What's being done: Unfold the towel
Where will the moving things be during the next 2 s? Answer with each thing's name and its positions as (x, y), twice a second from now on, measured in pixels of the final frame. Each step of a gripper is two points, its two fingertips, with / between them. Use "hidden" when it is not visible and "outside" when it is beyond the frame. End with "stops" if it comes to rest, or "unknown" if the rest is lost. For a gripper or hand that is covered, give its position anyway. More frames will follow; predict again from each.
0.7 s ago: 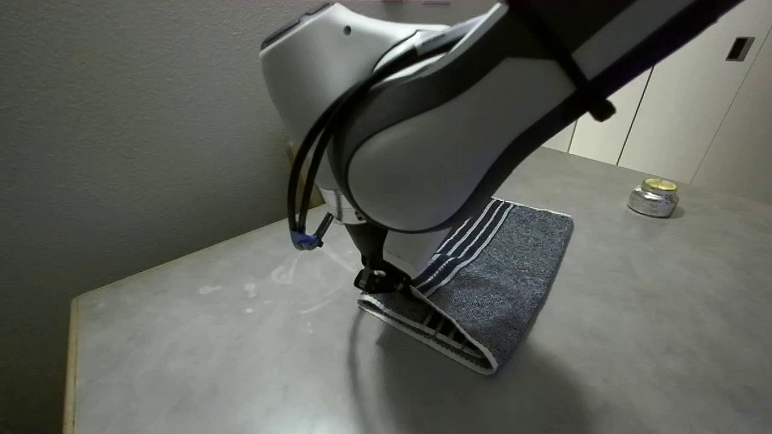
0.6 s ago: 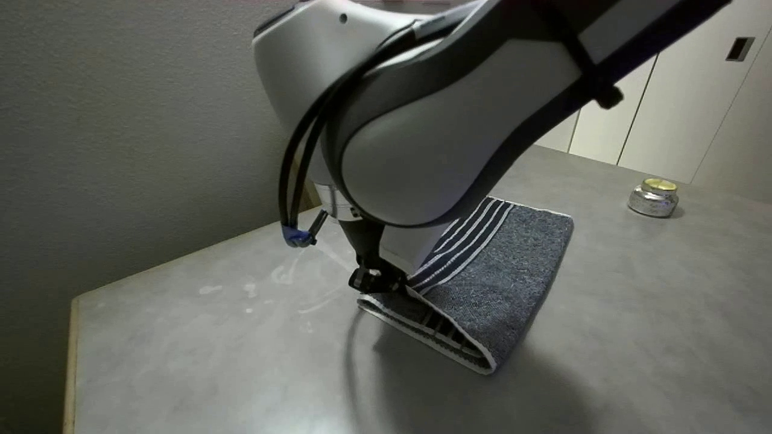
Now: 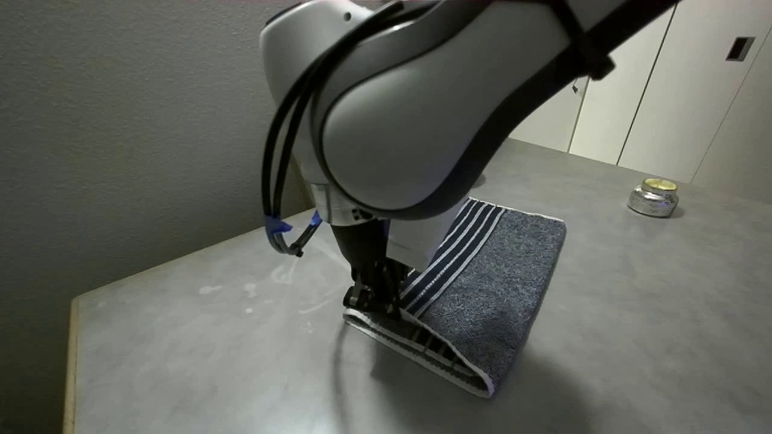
gripper: (394, 313)/(393, 314) (402, 315)/(393, 337) (392, 281)/(372, 325) (400, 222)/(375, 257) (414, 211)/(390, 244)

